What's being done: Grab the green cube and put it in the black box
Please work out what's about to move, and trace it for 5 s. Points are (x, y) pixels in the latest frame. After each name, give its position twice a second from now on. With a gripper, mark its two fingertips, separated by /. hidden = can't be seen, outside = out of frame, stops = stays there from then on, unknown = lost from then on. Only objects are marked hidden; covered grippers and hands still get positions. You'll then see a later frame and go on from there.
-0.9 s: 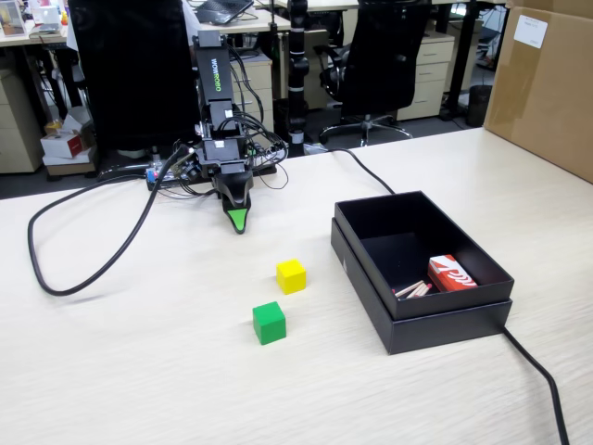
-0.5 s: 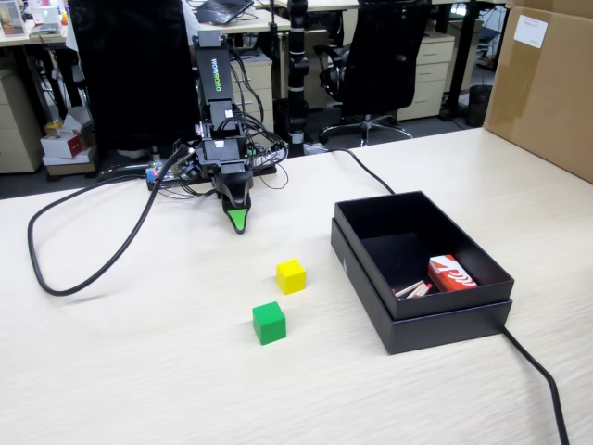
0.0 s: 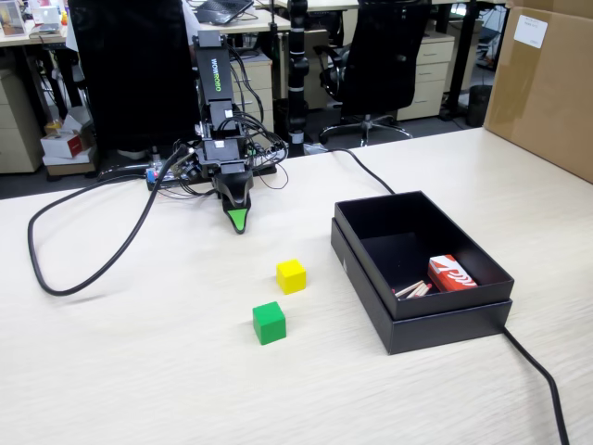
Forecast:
green cube: (269, 323) (269, 323) (269, 323) (269, 323) (269, 323) (269, 323) (268, 322) (267, 321) (267, 302) (335, 180) (371, 202)
black robot gripper: (240, 232)/(238, 205) (240, 232)/(238, 205) (237, 226)/(236, 210) (233, 220)/(233, 214) (244, 230)/(248, 233) (256, 290)/(270, 302) (258, 300)/(270, 315) (260, 311)/(271, 327) (262, 301)/(272, 319) (324, 191)/(347, 190) (362, 209)/(386, 201)

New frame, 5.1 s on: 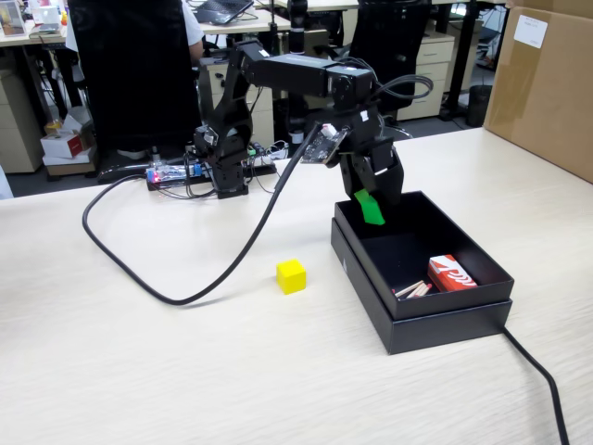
green cube: (377, 209) (375, 237) (374, 249) stops
black robot gripper: (369, 214)/(393, 205) (368, 242)/(390, 235) (366, 248)/(396, 246) (335, 156)/(365, 128) (240, 166)/(238, 147) (233, 207)/(229, 205) (238, 222)/(239, 219) (239, 225)/(244, 213) (242, 227)/(248, 211) stops

